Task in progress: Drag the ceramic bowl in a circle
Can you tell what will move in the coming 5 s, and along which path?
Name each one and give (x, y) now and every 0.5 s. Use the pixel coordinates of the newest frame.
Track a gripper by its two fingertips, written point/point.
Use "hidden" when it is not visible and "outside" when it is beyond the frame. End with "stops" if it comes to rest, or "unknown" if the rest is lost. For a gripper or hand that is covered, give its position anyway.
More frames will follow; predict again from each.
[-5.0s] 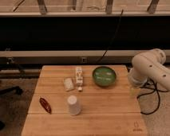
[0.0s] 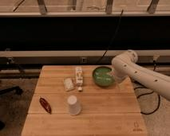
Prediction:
robot's right gripper: (119, 91)/(109, 76) (117, 91)/(106, 77) (116, 92)/(104, 78) (115, 92)/(103, 79) (115, 93)/(103, 80) (115, 93)/(103, 81) (114, 94)/(102, 81) (114, 94)/(102, 82) stops

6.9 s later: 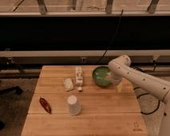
green ceramic bowl: (104, 76) (104, 76) (107, 79) (109, 81) (112, 85) (105, 89) (93, 87) (94, 80) (101, 79) (111, 82) (109, 89)
robot's right gripper: (117, 92)/(105, 81) (118, 92)/(108, 81) (115, 91)/(111, 87) (114, 91)/(113, 90) (120, 95)/(119, 94) (112, 99)/(111, 98) (101, 96)/(100, 95) (101, 87)/(100, 86) (113, 83)/(112, 83) (121, 89)/(121, 88) (119, 99)/(118, 98)

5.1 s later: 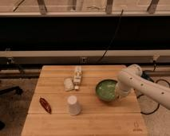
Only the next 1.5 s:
green ceramic bowl: (108, 90) (106, 90) (104, 89) (103, 89)
robot's right gripper: (117, 99)/(116, 99) (106, 99)/(105, 98) (108, 95)/(107, 94) (114, 96)/(113, 96)

